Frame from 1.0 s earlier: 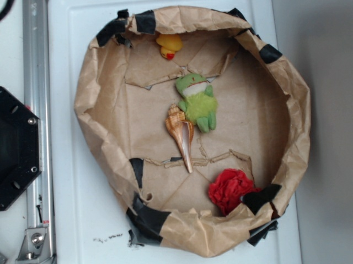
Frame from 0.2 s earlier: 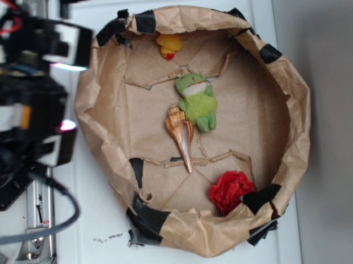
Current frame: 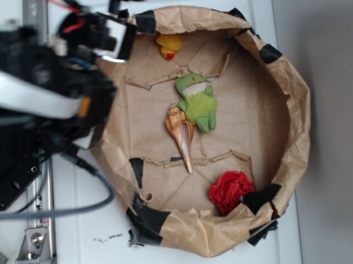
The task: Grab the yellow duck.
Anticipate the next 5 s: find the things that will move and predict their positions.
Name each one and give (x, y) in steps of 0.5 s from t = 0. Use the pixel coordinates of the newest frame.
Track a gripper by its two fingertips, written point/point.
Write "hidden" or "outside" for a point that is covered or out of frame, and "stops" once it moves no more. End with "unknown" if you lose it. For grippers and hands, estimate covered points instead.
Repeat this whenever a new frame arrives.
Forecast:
brown paper bag: (192, 128) (192, 128) (192, 128) (192, 127) (192, 126) (193, 121) (194, 118) (192, 120) (192, 120) (192, 122) (192, 126)
red crumpled paper flower: (232, 193) (232, 193) (232, 193) (232, 194) (233, 195) (229, 192) (224, 188) (226, 190) (227, 190) (228, 191) (231, 192)
black robot gripper: (129, 44)/(100, 128) (176, 57)/(145, 118) (183, 67)/(152, 119) (176, 49)/(142, 99) (172, 30)/(139, 78) (180, 22)/(150, 65) (186, 19)/(160, 59) (182, 25)/(160, 56) (176, 34)/(164, 52) (170, 41)/(158, 58) (159, 70)/(151, 91)

